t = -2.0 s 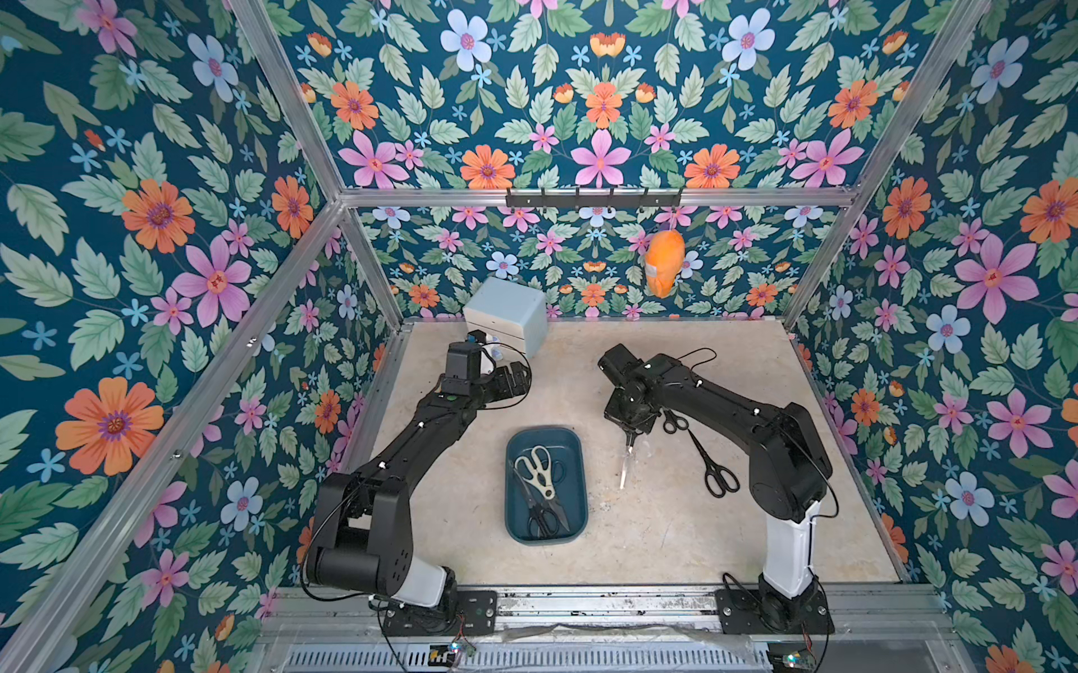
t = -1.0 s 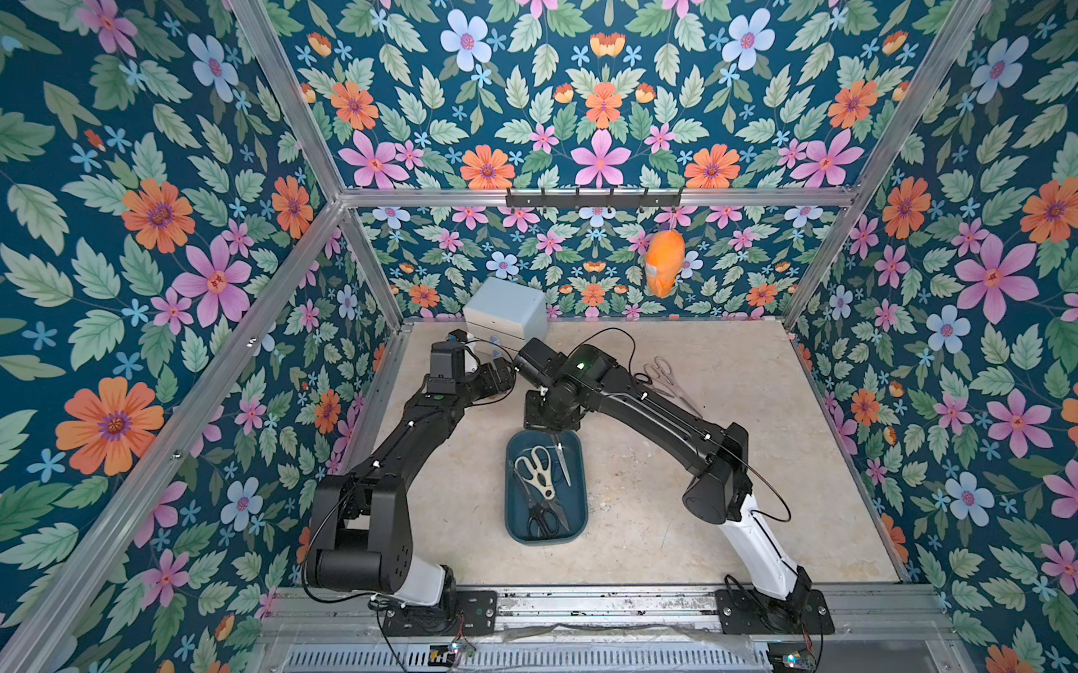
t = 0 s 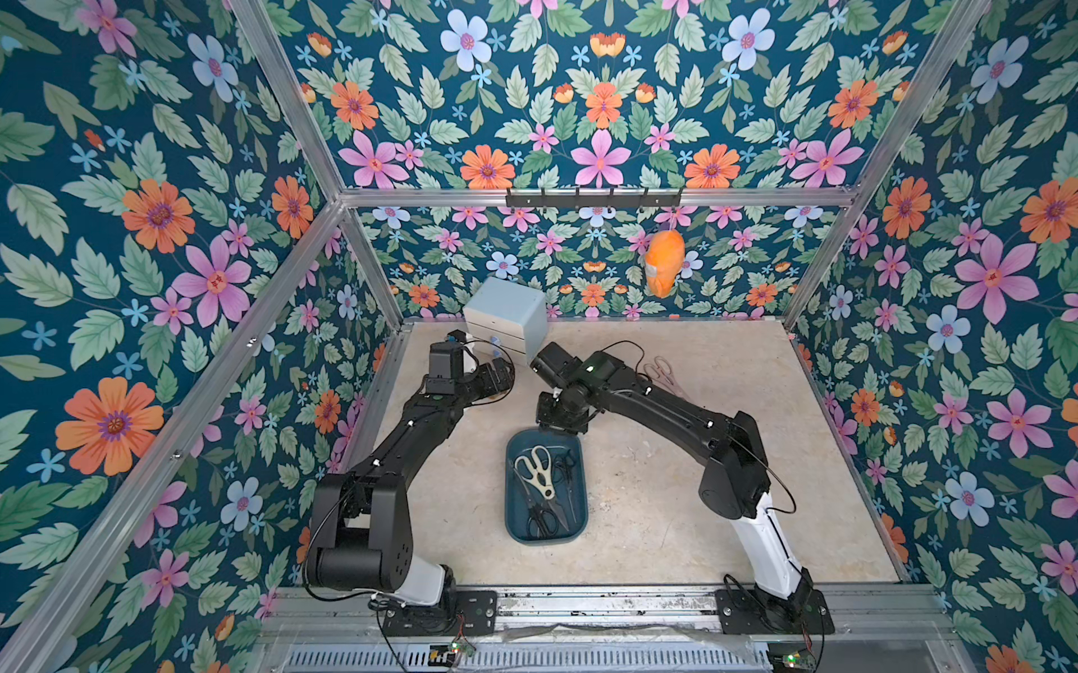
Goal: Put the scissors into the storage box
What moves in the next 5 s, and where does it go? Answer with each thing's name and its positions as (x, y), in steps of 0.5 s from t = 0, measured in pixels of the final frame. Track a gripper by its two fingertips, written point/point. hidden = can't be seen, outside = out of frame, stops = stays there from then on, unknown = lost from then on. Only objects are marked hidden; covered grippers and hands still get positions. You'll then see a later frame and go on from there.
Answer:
small black scissors: hidden (672, 419) (672, 419) (672, 419) (672, 419) (670, 419) (669, 431) (633, 433) (576, 466) (557, 485) (559, 489)
right gripper: (549, 431)/(569, 434) (633, 421)/(650, 422) (659, 419)/(677, 419) (659, 421)/(675, 421) (662, 424)/(674, 424) (664, 426)/(672, 426) (662, 437)/(670, 437) (625, 441)/(633, 441) (568, 472)/(576, 472) (551, 489)/(559, 489) (550, 492)/(564, 492)

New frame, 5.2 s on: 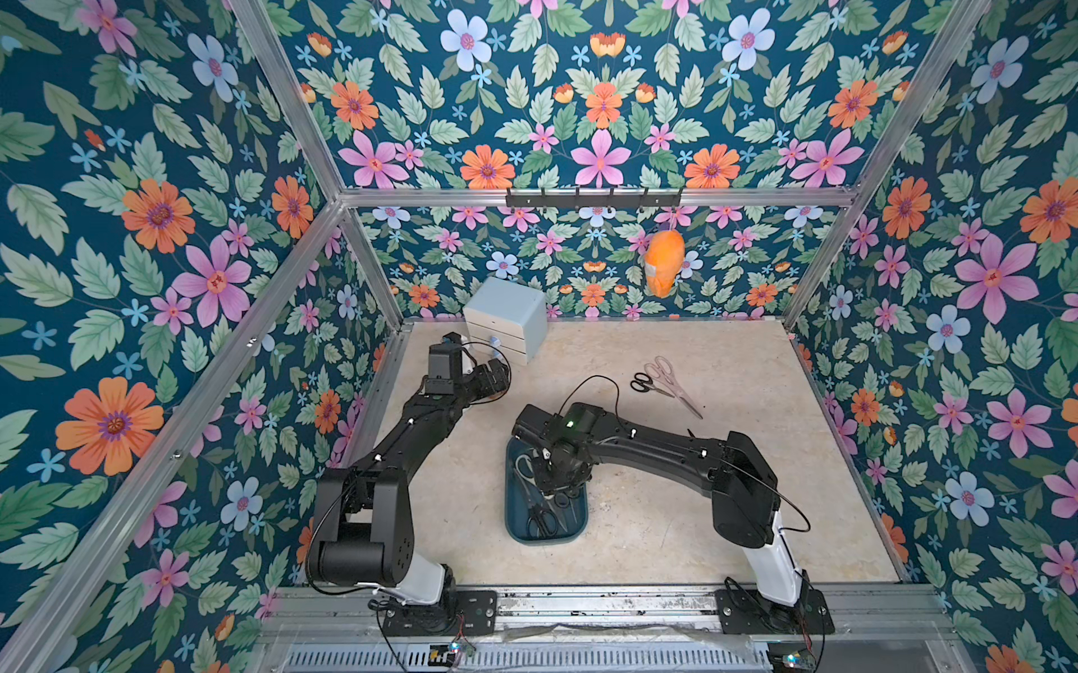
small black scissors: (650, 387) hidden (650, 387) (650, 387) (650, 387) (649, 390) (647, 394) (627, 401) (580, 428) (544, 456) (542, 466)
right gripper: (551, 491)/(568, 491) (601, 427)/(618, 429) (623, 400)/(640, 400) (630, 387)/(646, 385) (635, 386)/(646, 384) (637, 388)/(646, 386) (638, 388)/(646, 386) (620, 390)/(628, 390) (574, 416)/(583, 416) (539, 441)/(548, 443) (537, 450)/(548, 452)

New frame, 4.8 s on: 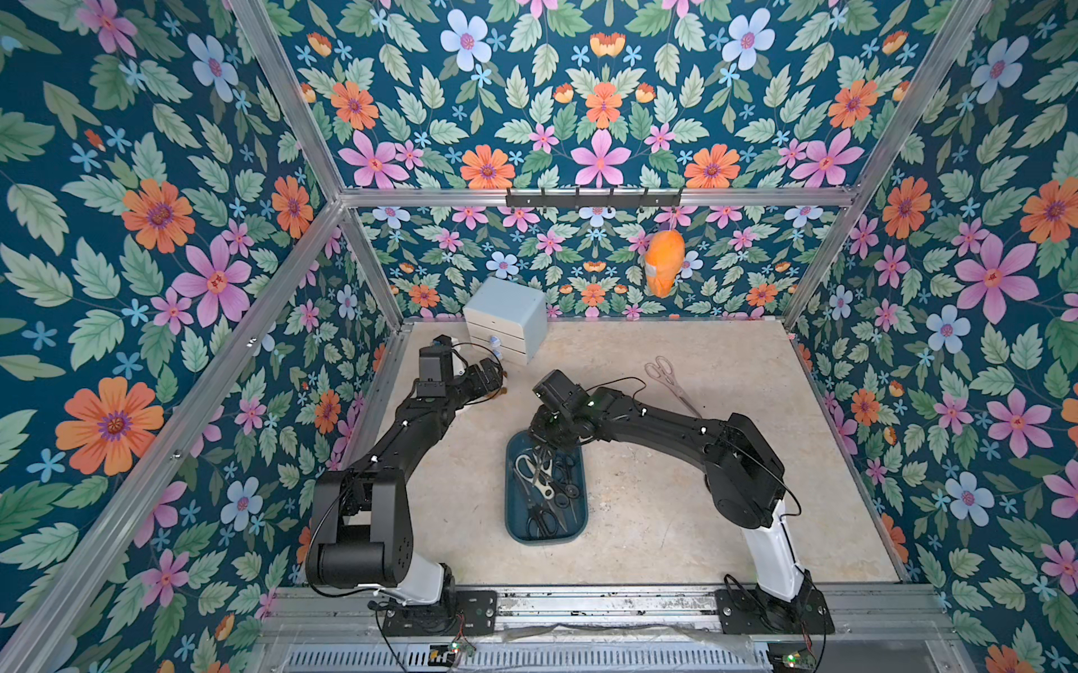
pink scissors: (670, 385) (670, 385) (670, 385) (670, 385) (670, 385) (670, 385) (670, 385) (666, 392) (662, 394) (649, 394) (586, 417)
left gripper: (500, 368)/(500, 382) (500, 368)/(500, 382) (510, 368)/(510, 382) (533, 364)/(533, 378) (539, 367)/(539, 381) (537, 373)/(537, 387) (536, 374)/(536, 387) (534, 377)/(534, 390) (528, 383)/(528, 397) (520, 389)/(520, 402) (512, 377)/(512, 390)
right gripper: (537, 448)/(546, 449) (537, 453)/(552, 456) (574, 426)/(591, 434) (610, 390)/(628, 396) (636, 380)/(654, 383) (643, 376)/(662, 377) (647, 372)/(659, 372) (648, 372)/(657, 372) (647, 373)/(655, 373) (643, 367)/(652, 367) (584, 385)/(593, 389)

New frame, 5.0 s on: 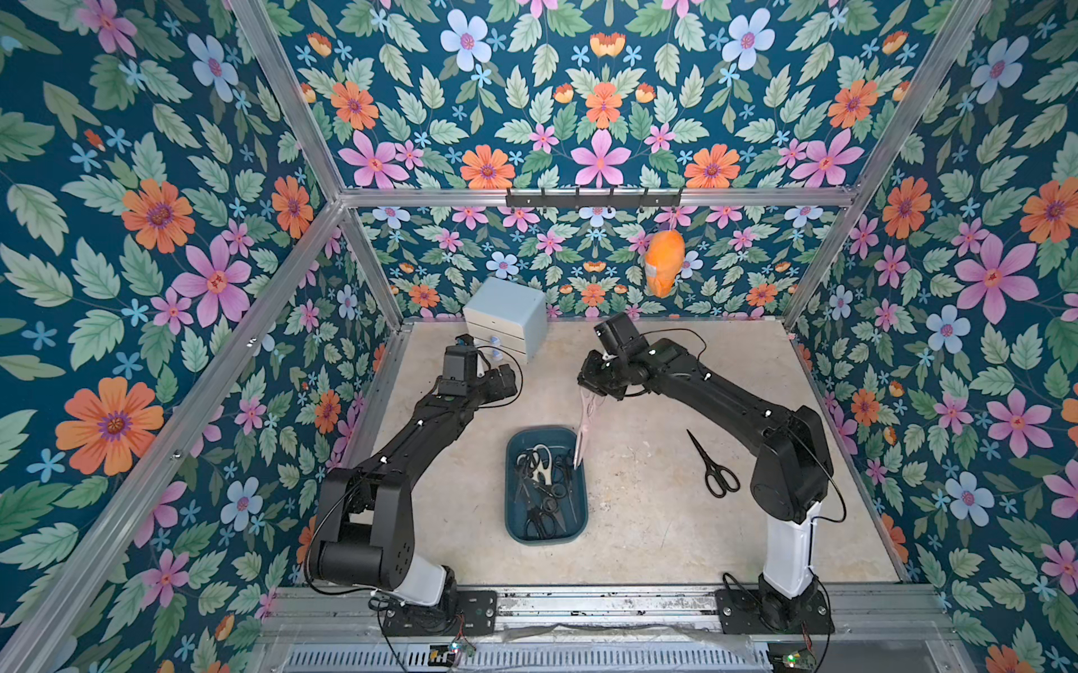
pink scissors: (586, 417) (544, 473) (541, 490) stops
right gripper: (584, 385)/(593, 389) (549, 437)/(558, 441) (548, 460)/(556, 463) (546, 448)/(564, 455) (603, 431)/(621, 441) (688, 443)/(703, 459) (734, 476)/(746, 491) (723, 473)/(736, 488) (723, 474)/(733, 485) stops

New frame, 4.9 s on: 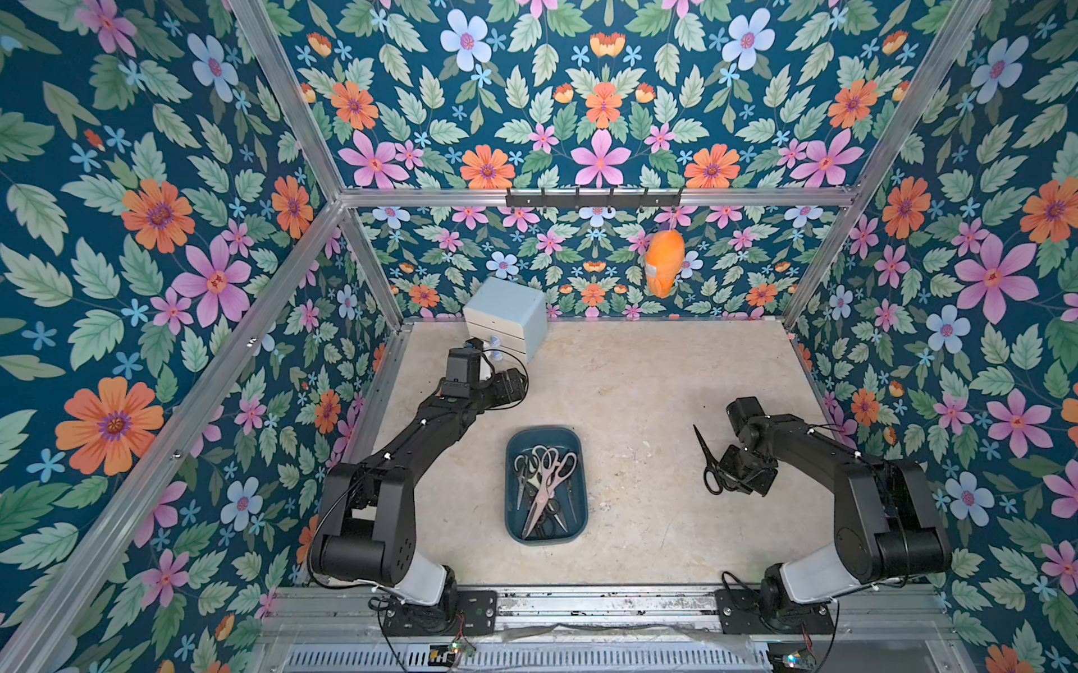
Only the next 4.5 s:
large all-black scissors: (714, 464) (709, 450) (694, 427) (601, 428) (552, 459) (549, 488) stops
left gripper: (524, 380)/(524, 394) (524, 380)/(524, 394) (524, 380)/(524, 394) (515, 376)/(515, 389) (503, 372)/(503, 385) (497, 371)/(497, 384) (497, 372)/(497, 385) (492, 381)/(492, 395) (470, 394)/(477, 406) (466, 409)/(476, 421)
right gripper: (721, 474)/(728, 481) (717, 460)/(724, 467) (706, 440)/(712, 447) (618, 442)/(625, 449) (571, 464)/(577, 470) (564, 482)/(572, 489) (564, 477)/(574, 490) (646, 427)/(658, 441) (724, 438)/(730, 453) (730, 427)/(733, 445)

